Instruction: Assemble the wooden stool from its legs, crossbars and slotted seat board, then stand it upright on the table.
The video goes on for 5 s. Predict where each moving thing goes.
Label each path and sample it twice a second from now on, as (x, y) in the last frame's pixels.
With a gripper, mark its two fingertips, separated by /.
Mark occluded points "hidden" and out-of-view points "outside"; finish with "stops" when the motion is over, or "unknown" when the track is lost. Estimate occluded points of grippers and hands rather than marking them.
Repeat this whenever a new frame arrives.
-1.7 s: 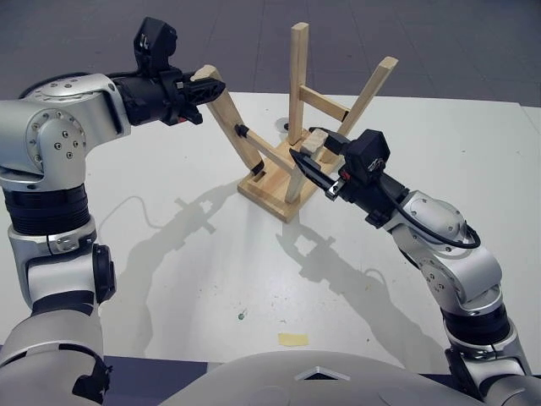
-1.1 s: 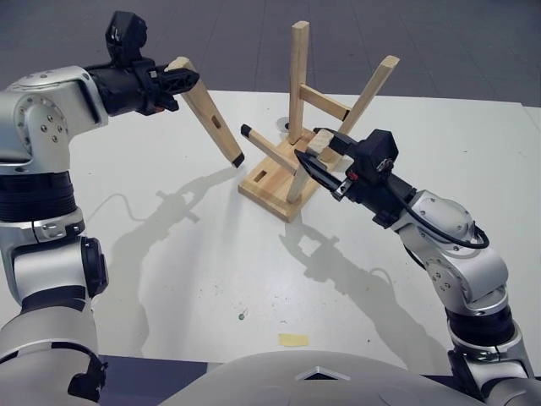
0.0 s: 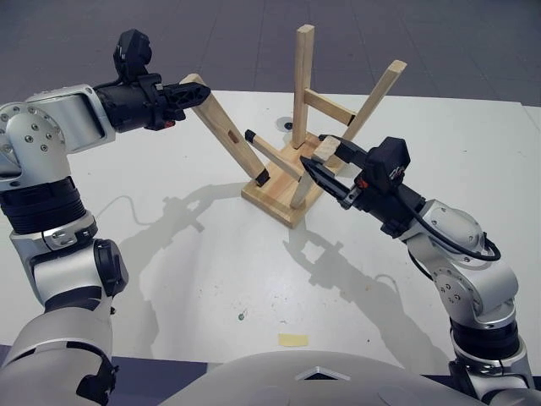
wooden stool leg: (227, 129) (232, 127) (216, 93) (249, 26) (325, 16) (327, 19) (290, 30) (204, 69) (221, 96) (229, 107) (235, 110)
left gripper: (211, 90)/(199, 83) (222, 88)/(209, 80) (206, 52)/(193, 45) outside outside outside outside (189, 9)/(174, 7) (214, 46)/(198, 41) (229, 60)/(211, 54) (242, 66)/(224, 59)
right gripper: (300, 156)/(319, 135) (299, 156)/(317, 135) (296, 156)/(316, 136) (311, 33)/(361, 27) (290, 61)/(356, 11) (300, 54)/(368, 7) (316, 50)/(381, 14) (313, 127)/(357, 83) (298, 154)/(325, 133) (300, 151)/(321, 134) (300, 151)/(319, 134)

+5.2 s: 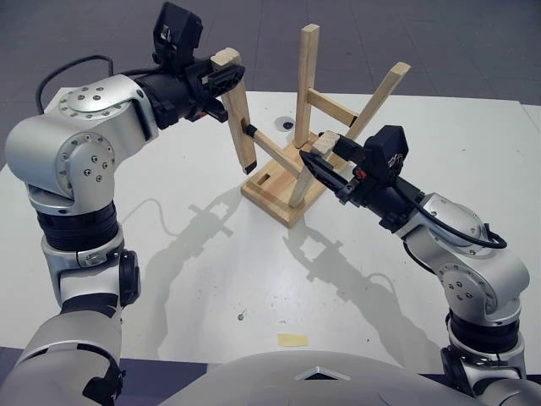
wooden stool leg: (237, 111) (240, 117) (243, 117) (244, 117) (243, 121) (242, 125) (240, 129) (249, 122) (254, 124) (249, 134) (257, 140)
left gripper: (245, 69)/(227, 62) (250, 78)/(232, 71) (252, 77)/(235, 71) (251, 74)/(234, 67) (248, 79)/(230, 73) (245, 84)/(228, 78) (240, 90)/(223, 85) (252, 81)/(234, 75) (260, 86)/(242, 80) (251, 96)/(234, 91) (276, 79)/(246, 62)
right gripper: (299, 151)/(319, 134) (299, 151)/(318, 134) (298, 151)/(318, 134) (298, 151)/(317, 134) (298, 151)/(317, 134) (299, 151)/(318, 134) (300, 153)/(319, 135) (303, 147)/(323, 130) (298, 111)/(332, 88) (310, 69)/(360, 53) (318, 55)/(369, 41)

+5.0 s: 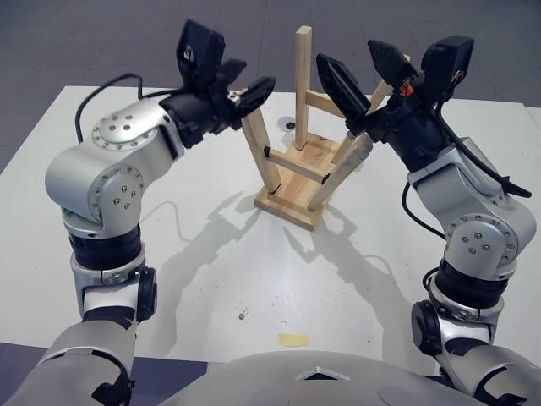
wooden stool leg: (257, 140) (252, 138) (248, 142) (238, 139) (215, 165) (214, 170) (218, 172) (218, 169) (224, 155) (244, 133) (260, 115)
wooden stool with slotted seat: (309, 145) (306, 144) (303, 146) (298, 144) (278, 151) (279, 152) (282, 153) (285, 154) (287, 156) (291, 160) (295, 162)
left gripper: (276, 79)/(246, 62) (303, 48)/(240, 29) (311, 70)/(248, 51) outside (139, 78)/(71, 74) (194, 177)/(164, 143) (226, 203)/(212, 165) (236, 215)/(226, 180) (238, 194)/(227, 172) (227, 154)/(216, 142) (211, 129)/(199, 123)
right gripper: (318, 55)/(369, 41) (332, 0)/(389, 0) (309, 88)/(349, 83) (314, 147)/(350, 134) (294, 222)/(315, 194) (326, 209)/(345, 184) (319, 201)/(333, 182) (315, 202)/(328, 189) (323, 198)/(333, 189) (339, 180)/(349, 176) (349, 180)/(361, 174)

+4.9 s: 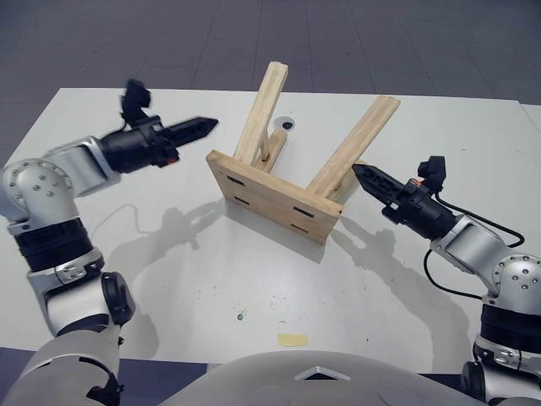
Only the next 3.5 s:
wooden stool leg: (260, 115) (260, 116) (259, 123) (259, 127) (257, 123) hidden hidden hidden
wooden stool with slotted seat: (295, 162) (296, 163) (301, 166) (304, 167) (303, 168) (315, 117) (315, 94) (312, 86)
left gripper: (218, 121)/(207, 118) (196, 162)/(182, 141) (232, 200)/(221, 167) (245, 219)/(238, 188) (249, 204)/(239, 184) (256, 95)/(247, 96) (227, 72)/(214, 64) (204, 75)/(188, 56)
right gripper: (353, 165)/(362, 166) (338, 224)/(358, 199) (333, 228)/(358, 201) (334, 229)/(355, 208) (342, 220)/(357, 207) (388, 113)/(391, 120) (419, 84)/(424, 91) (434, 82)/(443, 86)

